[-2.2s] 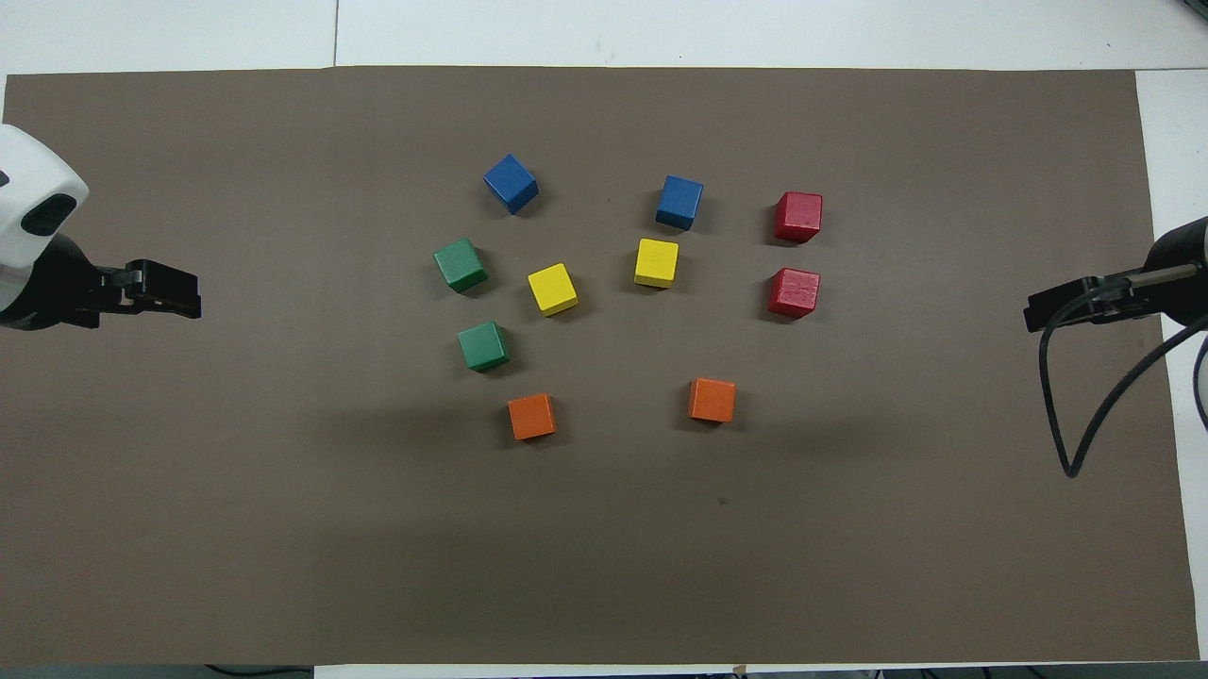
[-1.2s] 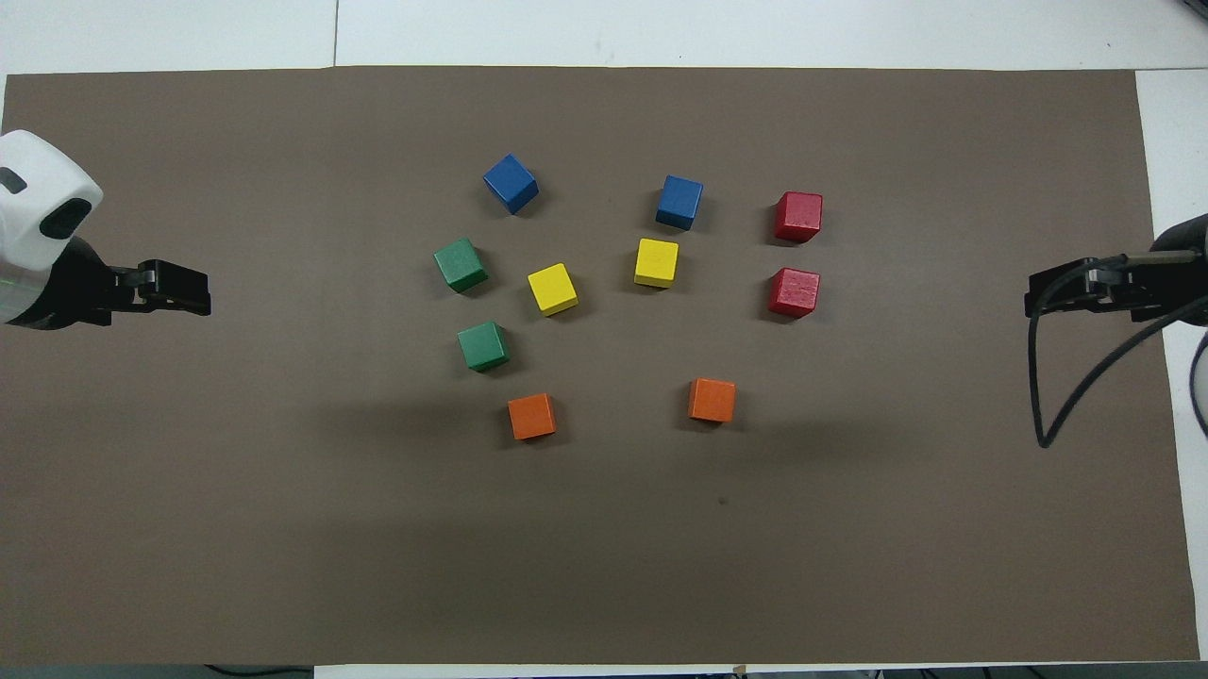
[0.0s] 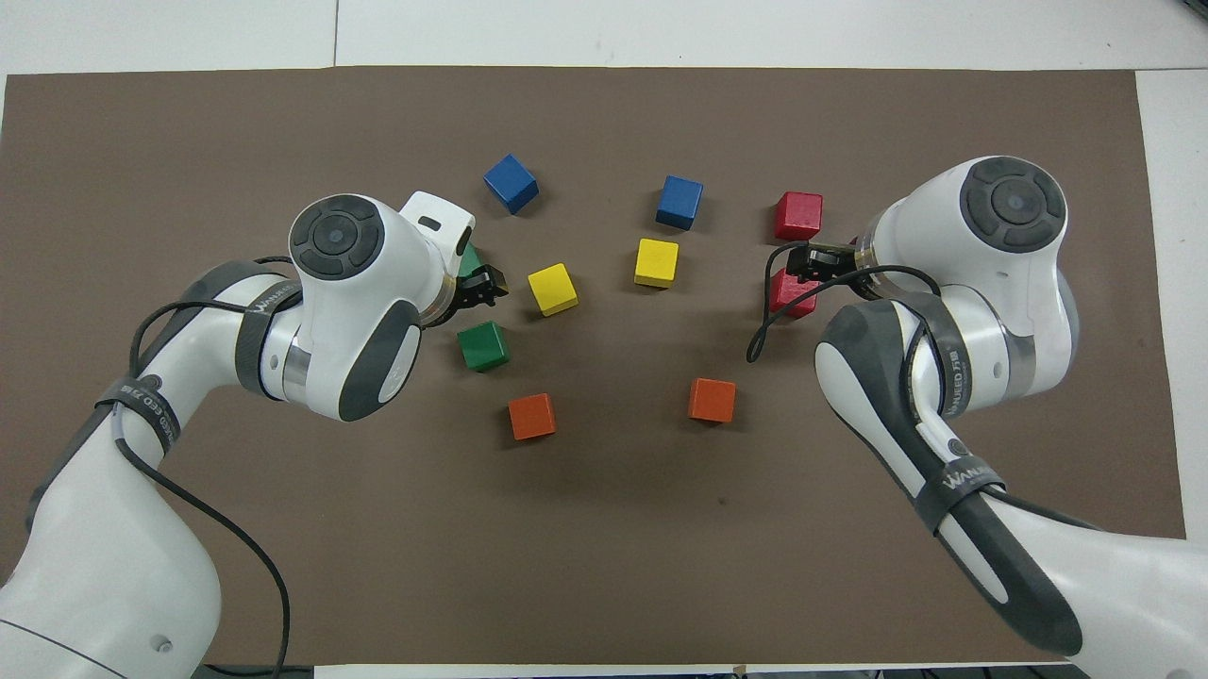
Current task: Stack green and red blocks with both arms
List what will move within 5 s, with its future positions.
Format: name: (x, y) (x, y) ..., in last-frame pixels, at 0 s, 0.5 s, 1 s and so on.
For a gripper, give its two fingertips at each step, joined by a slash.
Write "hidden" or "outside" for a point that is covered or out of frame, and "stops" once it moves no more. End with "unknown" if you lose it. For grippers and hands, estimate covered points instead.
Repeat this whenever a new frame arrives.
green block: (483, 347) (483, 347) (477, 351) (468, 354) (278, 330) (256, 324) stops
red block: (793, 292) (793, 292) (793, 292) (793, 292) (793, 292) (887, 290) (963, 289) (968, 290) (968, 290) (968, 290) hidden
robot's left gripper: (485, 296)/(421, 319) (498, 309)/(436, 331) (512, 328)/(452, 352) (483, 343)/(449, 360) (291, 326)/(252, 331) (279, 322)/(242, 323) (281, 321)/(239, 322) (350, 234)/(282, 260) (450, 222)/(393, 260) (471, 228)/(415, 263) (480, 244)/(440, 272)
robot's right gripper: (874, 290)/(804, 274) (840, 288)/(773, 272) (830, 288)/(765, 273) (825, 293)/(763, 278) (805, 299)/(769, 291) (876, 283)/(836, 279) (986, 295)/(946, 294) (979, 295)/(942, 294) (1000, 288)/(933, 287) (966, 247)/(890, 239) (869, 220)/(800, 207)

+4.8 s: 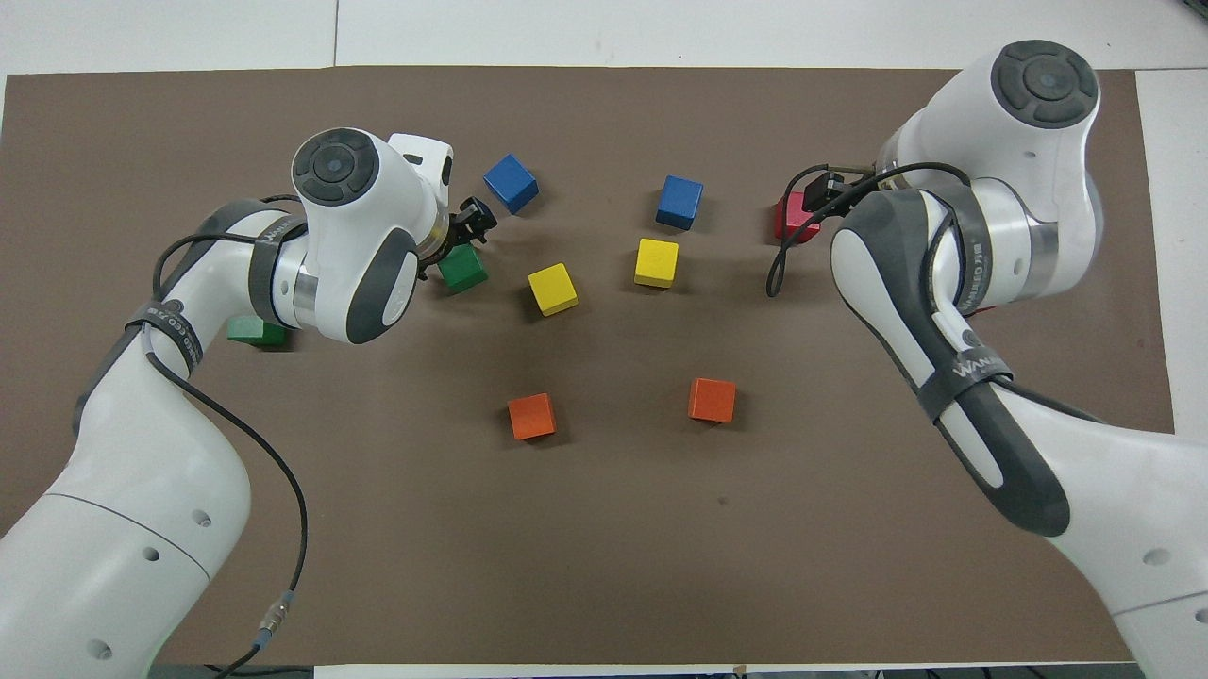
green block: (459, 266) (448, 277) (275, 306) (200, 332) (224, 325) (233, 323) stops
red block: (798, 217) hidden hidden hidden hidden (985, 279) stops
robot's left gripper: (477, 235)/(422, 270) (460, 260)/(429, 281) (303, 284)/(259, 295) (228, 328)/(185, 329) (249, 317)/(209, 318) (257, 316)/(217, 318) (261, 316)/(216, 318) (250, 318)/(177, 320) (213, 335)/(131, 338) (179, 369)/(88, 371) (199, 334)/(108, 335)
robot's right gripper: (890, 226)/(818, 214) (839, 205)/(772, 193) (827, 201)/(764, 190) (806, 218)/(768, 212) (825, 217)/(788, 213) (987, 271)/(946, 270) (1002, 280)/(962, 279) (999, 280)/(960, 279) (1013, 280)/(951, 278) (1039, 270)/(965, 269) (1129, 288)/(1035, 292)

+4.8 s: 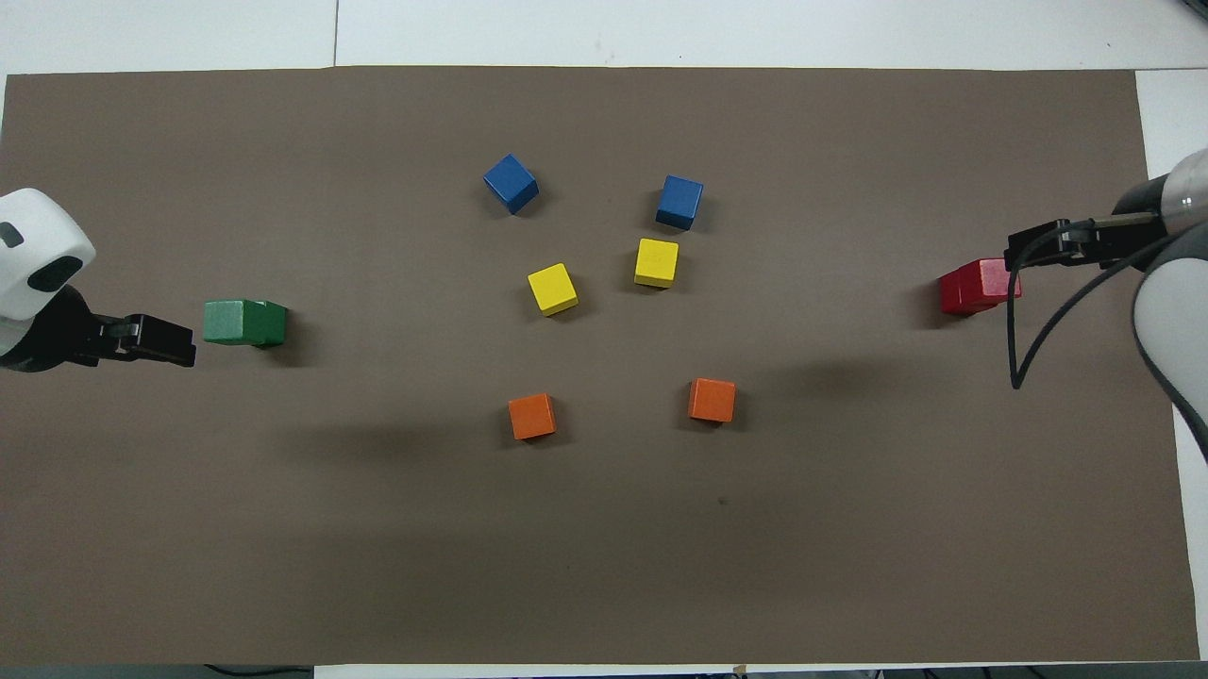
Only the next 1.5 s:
robot's left gripper: (184, 354)/(92, 356) (210, 335)/(119, 337) (186, 337)/(95, 341) (181, 324)/(88, 328)
robot's right gripper: (1101, 259)/(1012, 261) (1137, 313)/(1042, 317) stops

